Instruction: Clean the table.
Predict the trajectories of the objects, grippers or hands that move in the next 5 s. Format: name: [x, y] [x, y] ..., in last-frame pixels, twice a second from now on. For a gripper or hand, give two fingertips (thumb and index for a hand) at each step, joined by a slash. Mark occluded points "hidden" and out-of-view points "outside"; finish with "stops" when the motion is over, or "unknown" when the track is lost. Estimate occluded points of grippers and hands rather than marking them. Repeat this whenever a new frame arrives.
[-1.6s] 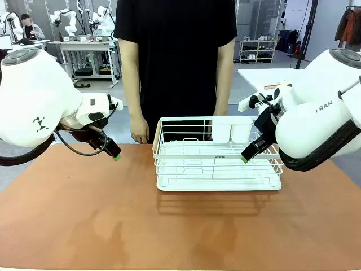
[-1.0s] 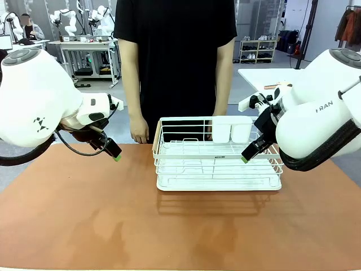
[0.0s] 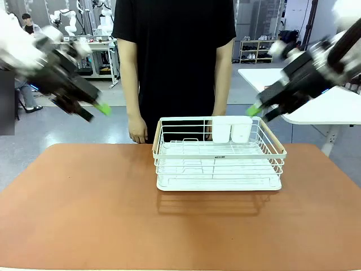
pink lint roller: [280, 86] [280, 86] [280, 86] [280, 86] [280, 86] [280, 86] [280, 86] [280, 86] [285, 77] [275, 74] [224, 78]
hand on the left: [147, 139]/[143, 143] [146, 139]/[143, 143] [146, 139]/[143, 143] [151, 139]/[148, 143] [161, 138]/[158, 142] [170, 137]/[167, 142] [214, 125]/[212, 131] [228, 122]/[225, 128] [221, 124]/[216, 130] [229, 106]/[226, 113] [226, 75]/[228, 84]
hand on the right: [206, 135]/[209, 140] [206, 135]/[209, 140] [206, 135]/[209, 140] [208, 131]/[210, 136] [210, 123]/[212, 128] [212, 116]/[214, 121] [250, 94]/[251, 98] [266, 86]/[273, 88] [279, 80]/[278, 83] [272, 73]/[273, 78] [228, 73]/[228, 81]
robot's left gripper: [112, 120]/[96, 125] outside outside outside stops
robot's right gripper: [265, 122]/[249, 118] [352, 105]/[354, 75] outside outside stops

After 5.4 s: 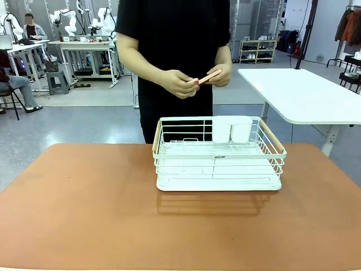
pink lint roller: [201, 82] [224, 86] [293, 88] [309, 96] [304, 95] [299, 95] [291, 97] [294, 98] stops
hand on the left: [195, 80]/[198, 86] [183, 89]/[188, 98] [169, 105]/[173, 109] [154, 130]/[152, 135] [157, 135]/[155, 139] [152, 136]/[149, 141] [148, 137]/[146, 142] stops
hand on the right: [208, 73]/[209, 80] [229, 80]/[238, 86] [292, 81]/[305, 85] [310, 89]/[324, 91] [307, 87]/[320, 90] [302, 86]/[316, 90] [294, 89]/[309, 92] [298, 89]/[312, 92] [297, 91]/[310, 93] [297, 91]/[308, 94] [298, 92]/[307, 95]
robot's right gripper: outside outside outside outside outside outside/[360, 73] [335, 107]/[327, 72] [317, 110]/[308, 78] [314, 109]/[306, 79] [308, 103]/[304, 88] [306, 95]/[306, 95]

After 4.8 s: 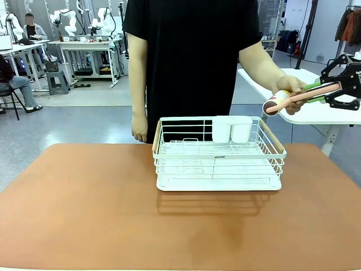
white wire dish rack: [218, 156] [218, 156] [218, 156] [219, 154] [216, 148] [199, 129] [189, 117] [178, 111] [167, 105] [165, 102] [173, 103]
pink lint roller: [293, 99] [293, 99] [293, 99] [293, 99] [293, 99] [293, 99] [299, 97] [309, 101] [295, 114] [282, 124] [273, 134]
hand on the left: [147, 137]/[145, 142] [147, 138]/[144, 142] [147, 137]/[149, 142] [158, 138]/[151, 148] [163, 134]/[150, 144] [152, 116]/[140, 123] [144, 107]/[136, 115] [136, 106]/[127, 115] [126, 102]/[119, 110] [126, 98]/[120, 106] [137, 99]/[129, 107]
hand on the right: [297, 91]/[307, 94] [300, 92]/[307, 97] [271, 133]/[278, 139] [266, 138]/[276, 146] [260, 136]/[271, 144] [244, 120]/[256, 126] [235, 111]/[244, 118] [222, 106]/[230, 115] [208, 101]/[216, 108] [204, 97]/[211, 105] [210, 98]/[219, 106]
robot's right gripper: [306, 98]/[305, 92] [307, 98]/[305, 91] [307, 99]/[305, 92] [307, 99]/[305, 92] [307, 99]/[305, 92] [307, 99]/[305, 92] [312, 96]/[309, 89] [327, 93]/[322, 87] [298, 113]/[294, 109] [295, 116]/[291, 112] [283, 129]/[279, 125]

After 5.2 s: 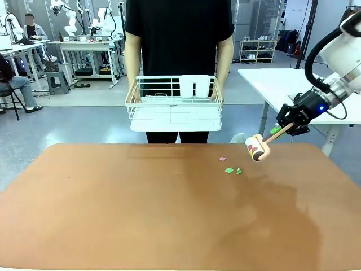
white wire dish rack: [175, 104] [173, 105] [173, 105] [172, 105] [172, 106] [172, 106] [173, 106] [171, 104] [178, 104] [185, 103] [179, 111]
pink lint roller: [265, 144] [263, 152] [260, 156] [241, 157] [223, 157] [217, 156] [236, 142] [278, 129] [285, 132] [293, 135] hidden
pink paper scrap: [222, 159] [222, 159] [222, 159] [216, 158] [210, 158] hidden hidden hidden hidden hidden hidden
green diamond paper scrap: [229, 170] [229, 170] [229, 170] [222, 166] [215, 162] [212, 161] [228, 151] [265, 140] [272, 143] [279, 145] hidden
green triangular paper scrap: [239, 171] [239, 171] [239, 171] hidden hidden [206, 167] hidden hidden hidden [292, 149] hidden
hand on the left: [139, 101]/[131, 108] [137, 102]/[129, 108] [136, 102]/[129, 108] [136, 102]/[128, 109] [136, 103]/[128, 109] [136, 103]/[128, 110] [136, 103]/[128, 110] [131, 101]/[125, 108] [138, 99]/[131, 107] [144, 98]/[138, 106] [134, 106]/[128, 114]
hand on the right: [212, 99]/[221, 107] [210, 100]/[219, 107] [209, 100]/[218, 107] [209, 101]/[218, 108] [209, 101]/[218, 108] [208, 102]/[217, 108] [209, 102]/[218, 108] [209, 100]/[218, 107] [216, 99]/[225, 107] [223, 98]/[232, 106] [220, 105]/[229, 113]
robot's right gripper: [275, 138]/[272, 134] [274, 145]/[271, 142] [271, 151]/[268, 148] [262, 152]/[259, 149] [233, 153]/[230, 150] [227, 152]/[224, 149] [247, 137]/[242, 134] [289, 123]/[283, 120] [304, 125]/[297, 122] [306, 127]/[300, 124] [306, 127]/[300, 124]

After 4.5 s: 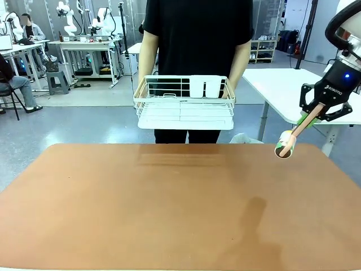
white wire dish rack: [185, 103] [179, 111] [174, 118] [170, 123] [175, 136] [177, 147] [177, 155] [178, 160] stops
pink lint roller: [293, 135] hidden hidden [360, 153] stops
hand on the left: [144, 98]/[138, 106] [134, 106]/[128, 114] [124, 114]/[118, 122] [119, 119]/[113, 127] [122, 127]/[115, 136] [126, 130]/[117, 138] [129, 128]/[119, 136] [142, 130]/[134, 137] [167, 137]/[164, 142] [169, 137]/[165, 142] [142, 133]/[138, 138]
hand on the right: [223, 98]/[232, 106] [220, 105]/[229, 113] [217, 112]/[226, 120] [215, 117]/[225, 124] [223, 125]/[233, 135] [229, 130]/[237, 139] [232, 132]/[238, 139] [238, 137]/[242, 141] [240, 140]/[245, 144] [232, 136]/[236, 141] [211, 130]/[214, 136]
robot's right gripper: [306, 127]/[300, 124] [306, 127]/[300, 124] outside outside stops

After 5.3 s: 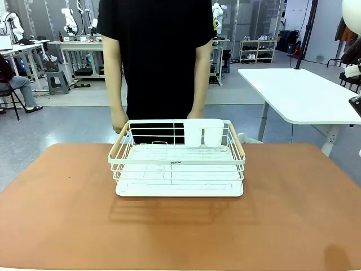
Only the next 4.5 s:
pink lint roller: [360, 153] [360, 153] [350, 142] [327, 132] [303, 141] [293, 151] [289, 155] [287, 159] [288, 164] [289, 169]
pink paper scrap: hidden hidden [359, 143] [342, 140] [319, 149] [307, 158] [301, 161] [299, 163] [300, 164] [301, 166]
green diamond paper scrap: hidden hidden [333, 147] [313, 139] [290, 146] [282, 156] [278, 160] [276, 162] stops
hand on the left: [127, 130]/[122, 135] [127, 130]/[124, 135] [139, 131]/[135, 136] [147, 131]/[144, 135] stops
hand on the right: [188, 125]/[191, 132] [187, 125]/[190, 132] [199, 125]/[202, 132] [206, 126]/[209, 132] stops
robot's right gripper: outside outside outside/[355, 126] [332, 121]/[329, 117] [309, 133]/[308, 129] [297, 148]/[295, 143] [291, 149]/[289, 145] [294, 155]/[290, 145] [304, 166]/[297, 152] [314, 168]/[302, 150]

